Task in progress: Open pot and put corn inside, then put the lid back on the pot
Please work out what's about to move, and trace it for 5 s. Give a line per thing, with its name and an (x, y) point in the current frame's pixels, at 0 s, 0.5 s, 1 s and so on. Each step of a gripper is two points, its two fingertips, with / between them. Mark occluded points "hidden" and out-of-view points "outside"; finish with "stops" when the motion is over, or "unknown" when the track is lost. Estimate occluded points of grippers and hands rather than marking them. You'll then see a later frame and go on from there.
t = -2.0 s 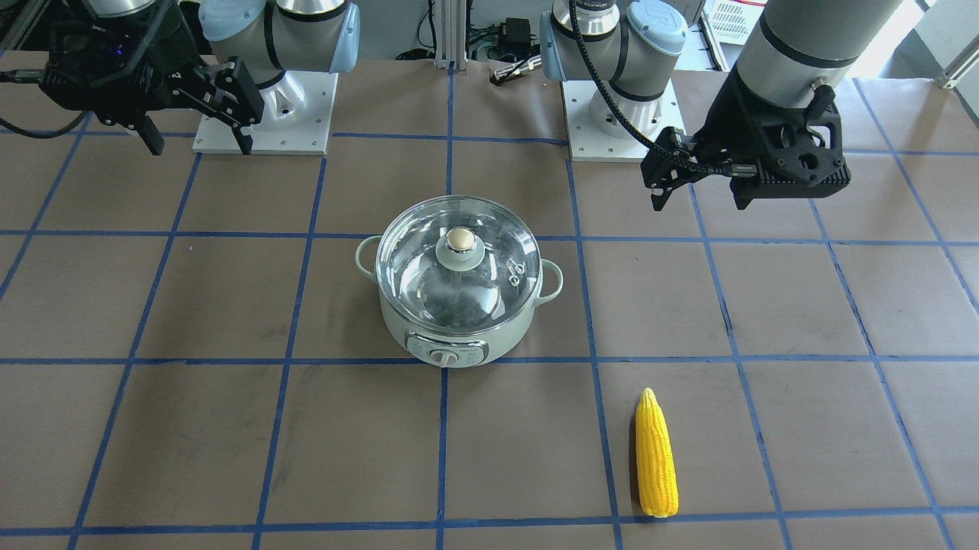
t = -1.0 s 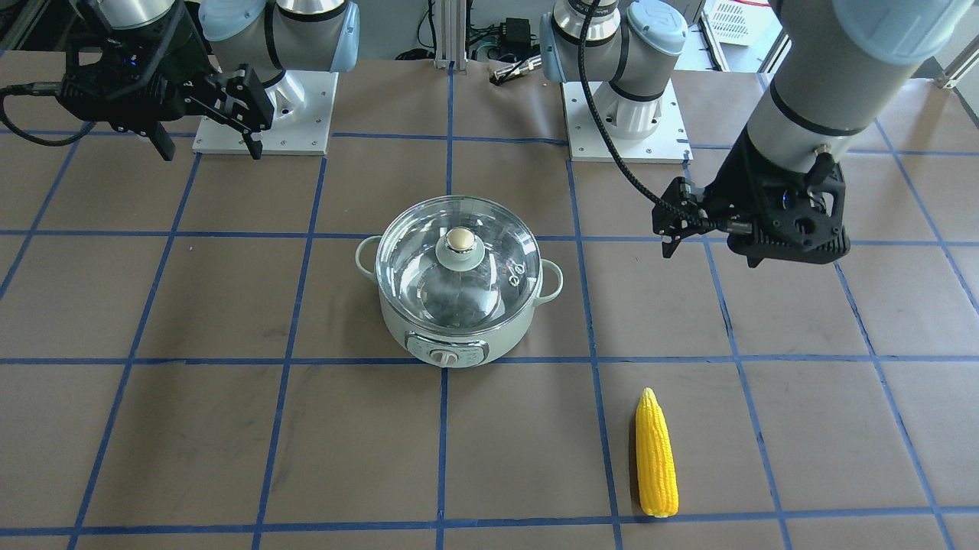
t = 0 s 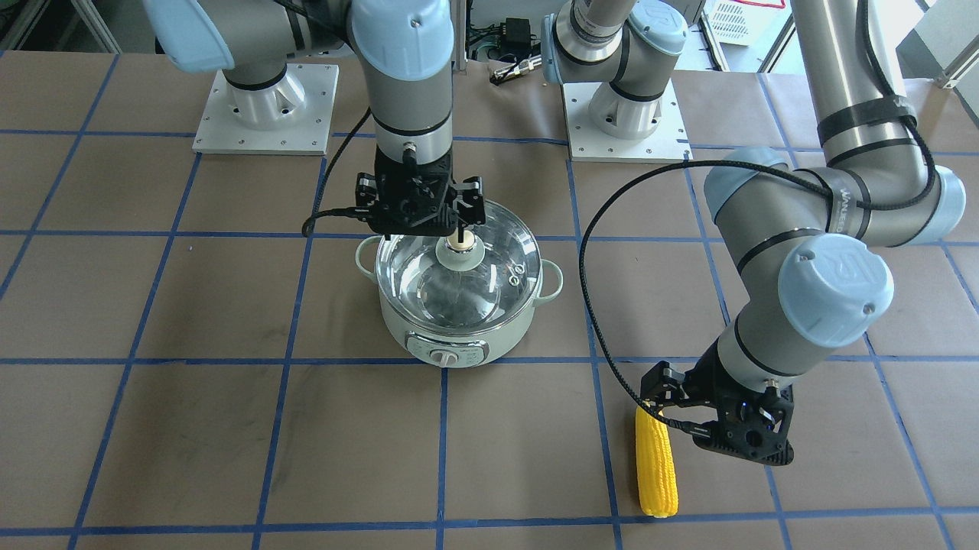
glass pot lid with knob: (459, 261) (459, 261) (459, 261) (459, 261) (451, 257) (372, 215) (321, 191) (286, 177) (275, 172) stops
yellow corn cob: (656, 454) (656, 454) (656, 454) (657, 454) (662, 450) (686, 411) (634, 361) (540, 304) (494, 279) (474, 273) (468, 281)
robot's left gripper: (724, 424)/(656, 409) (715, 441)/(652, 427) (693, 452)/(635, 439) (682, 460)/(629, 448) (666, 459)/(640, 454) (681, 435)/(655, 433) (658, 358)/(654, 358) (530, 291)/(526, 292) (487, 264)/(484, 263) (471, 255)/(467, 254) (469, 258)/(462, 257)
robot's right gripper: (456, 243)/(389, 240) (484, 252)/(422, 249) (489, 259)/(430, 256) (476, 260)/(444, 258) (474, 256)/(440, 254) (418, 215)/(380, 213) (302, 163)/(261, 160) (290, 157)/(249, 155) stops

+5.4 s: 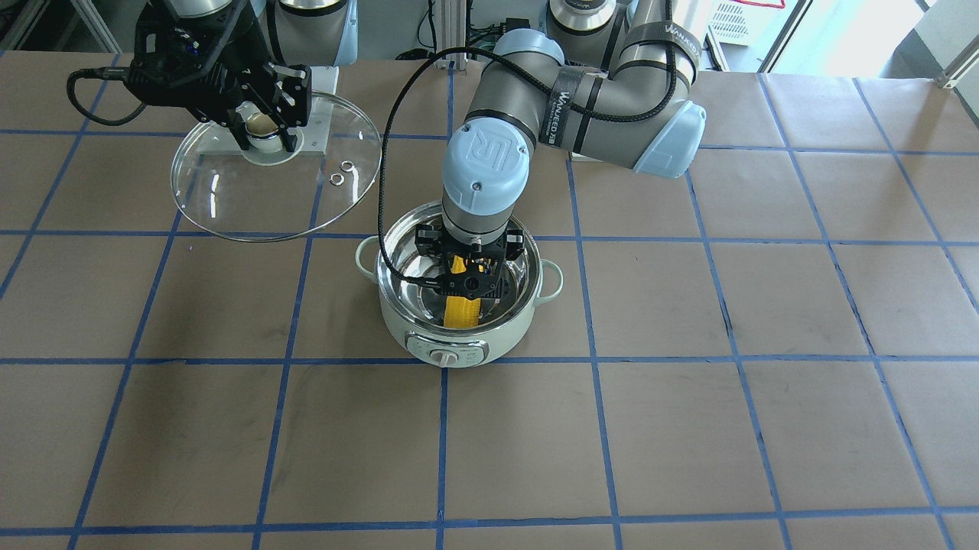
glass pot lid with knob: (277, 167) (312, 184) (346, 201) (386, 221) (437, 249) (457, 260) stops
robot's left gripper: (489, 260)/(444, 258) (508, 250)/(448, 248) (630, 251)/(562, 256) (734, 233)/(661, 242) (742, 218)/(665, 226) (726, 211)/(650, 215) (715, 210)/(641, 213) (718, 202)/(643, 204) stops
robot's right gripper: (291, 152)/(250, 150) (291, 152)/(250, 150) (308, 160)/(268, 157) (424, 225)/(388, 223) (469, 249)/(435, 246) (477, 250)/(444, 248) (476, 252)/(443, 250) (476, 255)/(443, 252) (475, 255)/(443, 253) (479, 254)/(439, 252) (491, 251)/(429, 248)

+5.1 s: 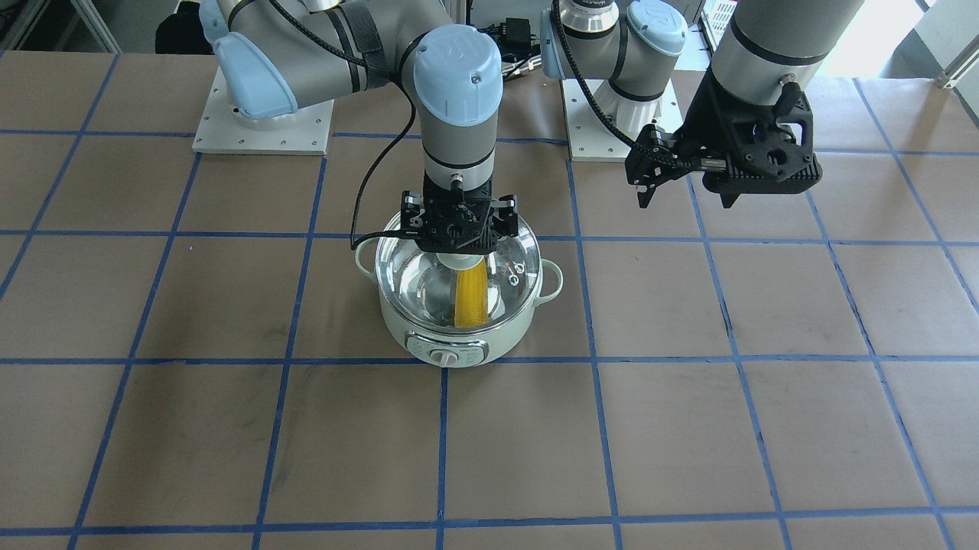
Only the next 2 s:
robot's right gripper: (491, 252)/(429, 248) (482, 251)/(418, 247) (401, 205)/(329, 197) (310, 158)/(232, 151) (306, 153)/(227, 149)

